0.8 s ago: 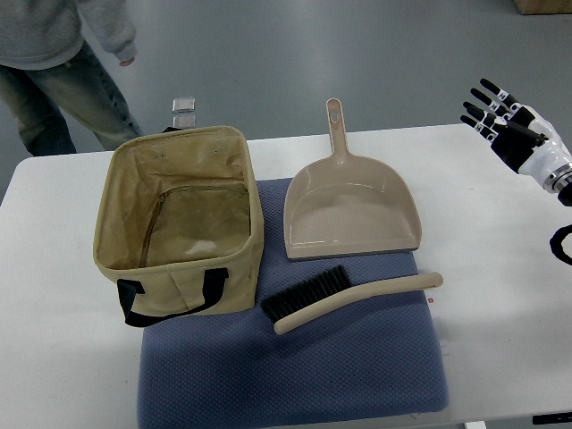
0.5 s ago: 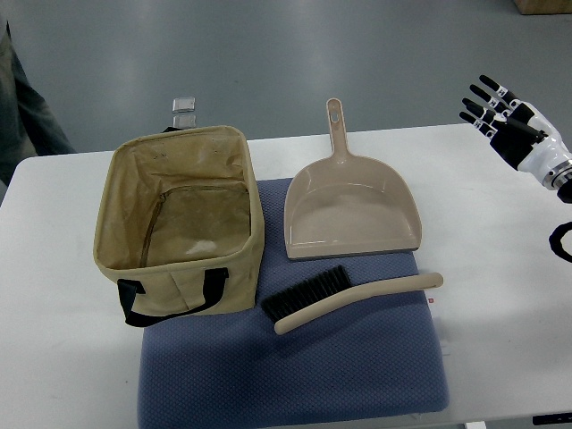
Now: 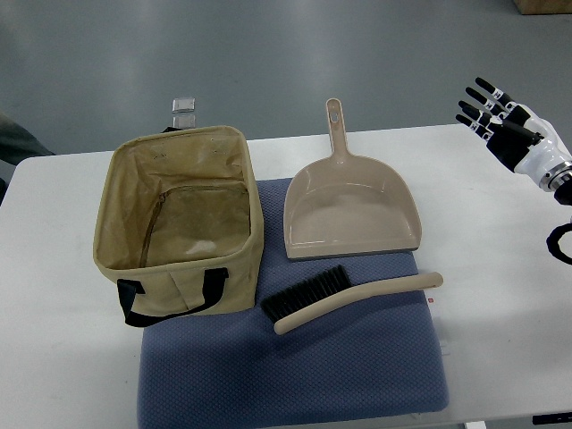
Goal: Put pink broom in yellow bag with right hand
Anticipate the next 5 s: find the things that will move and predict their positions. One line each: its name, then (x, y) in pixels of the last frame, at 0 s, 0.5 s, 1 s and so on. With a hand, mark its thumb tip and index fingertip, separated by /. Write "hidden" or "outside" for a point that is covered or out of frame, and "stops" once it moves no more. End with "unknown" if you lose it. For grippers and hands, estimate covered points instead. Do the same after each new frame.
white and black robot hand: (489, 127)/(477, 80) (489, 125)/(478, 79) (482, 127)/(470, 82) (479, 125)/(466, 78) (441, 132)/(435, 80) (417, 172)/(405, 124) (407, 233)/(381, 193) (398, 294)/(357, 263) (396, 296)/(360, 274) (399, 298)/(370, 281) (397, 273)/(375, 260)

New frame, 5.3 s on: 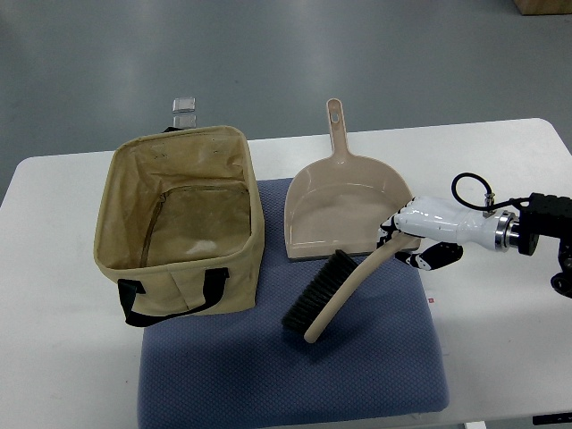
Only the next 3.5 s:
pink hand broom with black bristles: (345, 282) (335, 201) (325, 120) (275, 108) (233, 147) (218, 175) (211, 185) (204, 195)
white and black robot hand: (396, 256)/(378, 246) (392, 172)/(374, 161) (388, 88)/(370, 76) (336, 72)/(317, 60) (287, 104)/(267, 94) (307, 112)/(291, 95) (379, 90)/(371, 57) (451, 68)/(452, 19)

